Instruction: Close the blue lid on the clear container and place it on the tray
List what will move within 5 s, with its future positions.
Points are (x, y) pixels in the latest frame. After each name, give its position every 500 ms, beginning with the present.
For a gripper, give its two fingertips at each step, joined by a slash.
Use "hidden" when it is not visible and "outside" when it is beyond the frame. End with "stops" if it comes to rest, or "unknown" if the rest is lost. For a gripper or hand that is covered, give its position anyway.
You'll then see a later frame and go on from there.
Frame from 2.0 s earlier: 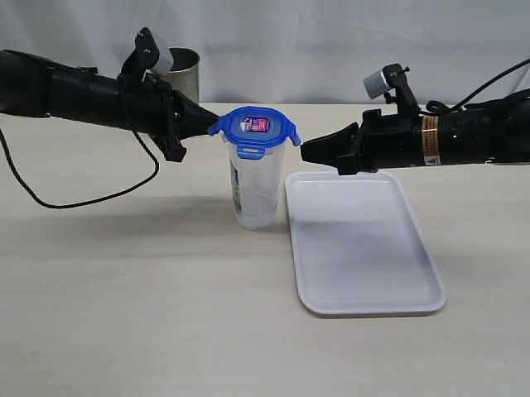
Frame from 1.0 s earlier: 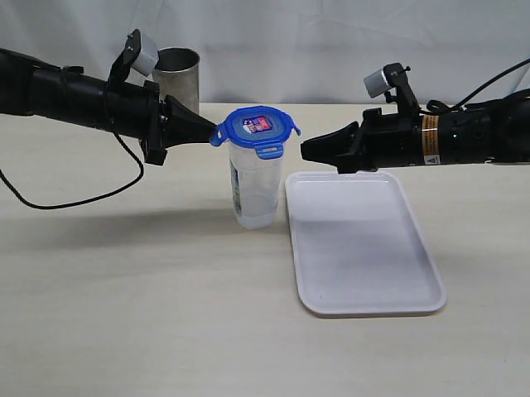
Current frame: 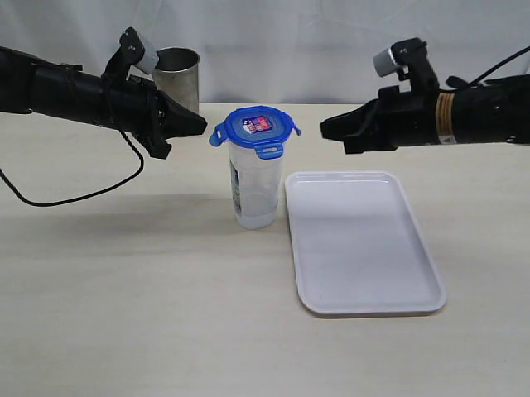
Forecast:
robot's right gripper: (320, 131)/(321, 130) (310, 82)/(311, 82) (287, 97)/(289, 96) (301, 104)/(303, 103) (294, 114)/(296, 113) (293, 113)/(295, 113) (293, 117)/(295, 116) (292, 117)/(294, 116) (295, 116)/(297, 115) (290, 118)/(292, 118) (288, 108)/(290, 107)

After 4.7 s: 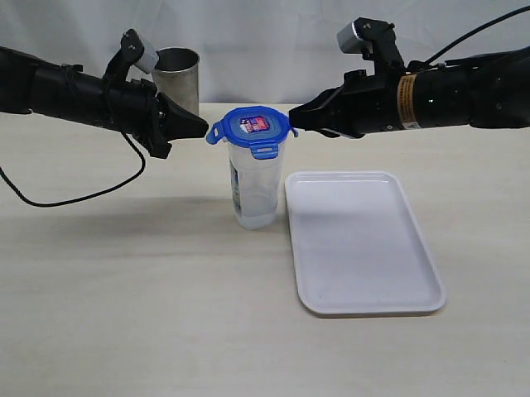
robot's left gripper: (208, 129)/(208, 129) (207, 126)/(207, 126) (213, 127)/(213, 127) (213, 132)/(213, 132) (210, 136)/(210, 136) (192, 119)/(192, 119) (203, 115)/(203, 115) (218, 133)/(218, 133) (217, 132)/(217, 132) (217, 132)/(217, 132) (196, 119)/(196, 119)
robot's right gripper: (289, 118)/(291, 118) (274, 101)/(276, 100) (248, 116)/(250, 115) (256, 116)/(258, 115) (256, 116)/(258, 115) (257, 120)/(259, 119) (254, 120)/(256, 119) (252, 122)/(254, 121) (252, 111)/(254, 109) (287, 100)/(301, 97) (300, 109)/(303, 108)

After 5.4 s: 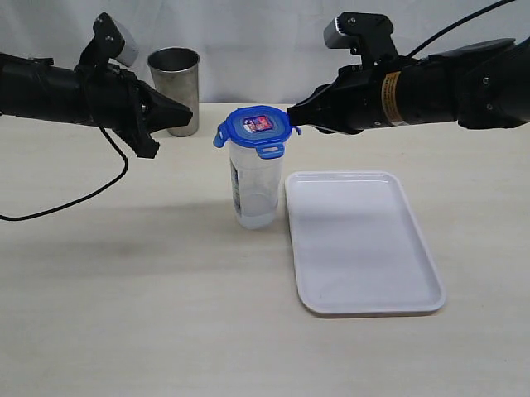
robot's left gripper: (191, 115)/(191, 115) (193, 108)/(193, 108) (193, 106)/(193, 106) (193, 105)/(193, 105) (194, 105)/(194, 105) (195, 105)/(195, 105) (197, 105)/(197, 105) stops
robot's right gripper: (293, 113)/(296, 112) (303, 110)/(306, 110) (301, 116)/(303, 116) (295, 122)/(297, 122) (295, 119)/(297, 119) (305, 106)/(307, 105) (302, 135)/(304, 133) (298, 133)/(300, 131) (293, 138)/(296, 136) (290, 135)/(292, 134) (286, 138)/(289, 136)

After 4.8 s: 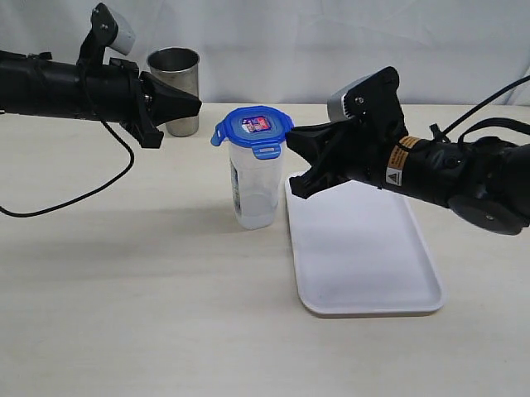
robot's left gripper: (200, 105)/(200, 105) (200, 105)/(200, 105) (186, 112)/(186, 112) (118, 119)/(118, 119) outside (109, 120)/(109, 120) (148, 169)/(163, 190) (193, 165)/(222, 209) (233, 162)/(258, 204) (243, 155)/(268, 199) (257, 152)/(281, 196)
robot's right gripper: (288, 136)/(291, 135) (289, 138)/(292, 136) (309, 105)/(312, 104) (315, 101)/(318, 100) (316, 102)/(319, 101) (319, 107)/(322, 105) stops

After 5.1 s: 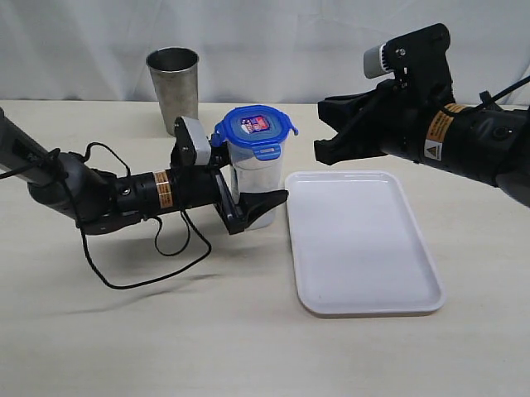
clear plastic container: (256, 175) (256, 175) (256, 175) (256, 176) (255, 182) (242, 193) (227, 204) (200, 206) (200, 206) (201, 207) (198, 210)
blue clip lid: (255, 128) (255, 128) (255, 128) (256, 130) (257, 137) (246, 145) (233, 155) (202, 160) (200, 160) (198, 161) (194, 166)
robot's left gripper: (262, 149)/(287, 194) (265, 153)/(289, 197) (265, 153)/(289, 197) (268, 158)/(286, 191) (269, 161)/(286, 195) (260, 173)/(269, 209) (236, 176)/(242, 216) (218, 183)/(225, 226) (225, 187)/(231, 230) (225, 185)/(232, 228) (220, 191)/(228, 234)
robot's right gripper: (320, 108)/(323, 106) (320, 108)/(323, 107) (320, 108)/(323, 107) (320, 108)/(323, 107) (323, 112)/(326, 110) (308, 106)/(333, 100) (296, 69)/(323, 65) (336, 85)/(370, 76) (232, 155)/(262, 158) (228, 165)/(254, 169) (216, 174)/(236, 177)

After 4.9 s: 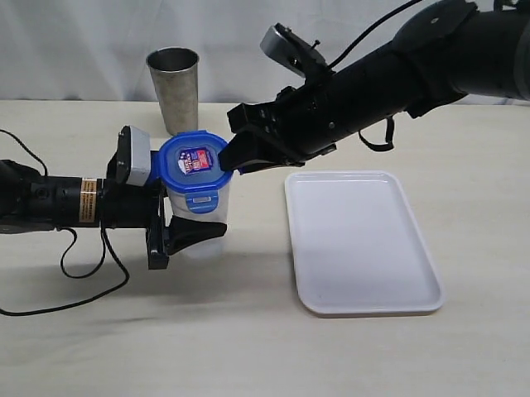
blue clip lid: (195, 165) (191, 167) (188, 165) (199, 162) (203, 160) (202, 161) (198, 162) (191, 162) (190, 160) (192, 167) (193, 191)
robot's left gripper: (223, 186)/(231, 228) (216, 191)/(224, 232) (213, 189)/(222, 229) (227, 190)/(235, 232) (230, 188)/(237, 230) (230, 188)/(237, 230) (228, 189)/(236, 230) (221, 190)/(232, 229) (217, 185)/(229, 222) (216, 184)/(229, 221) (214, 168)/(219, 219)
robot's right gripper: (217, 168)/(237, 171) (210, 176)/(230, 180) (198, 174)/(217, 179) (200, 166)/(232, 162) (218, 118)/(247, 101) (196, 183)/(203, 146) (210, 200)/(212, 169) (203, 210)/(199, 177) (199, 200)/(196, 171) (195, 195)/(193, 168) (183, 186)/(196, 134)

